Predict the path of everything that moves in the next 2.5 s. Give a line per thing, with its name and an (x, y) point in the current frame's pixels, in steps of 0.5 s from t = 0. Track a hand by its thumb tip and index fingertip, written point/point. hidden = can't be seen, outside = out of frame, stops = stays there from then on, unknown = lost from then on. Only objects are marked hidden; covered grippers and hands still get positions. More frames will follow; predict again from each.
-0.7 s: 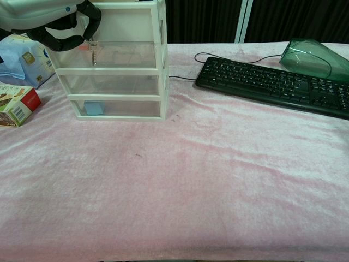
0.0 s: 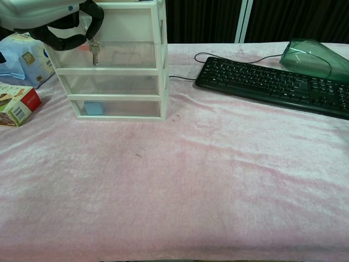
robot hand: (85, 38)/(88, 38) (83, 41)/(86, 40) (74, 50)/(84, 39) (65, 56)/(88, 28) outside outside

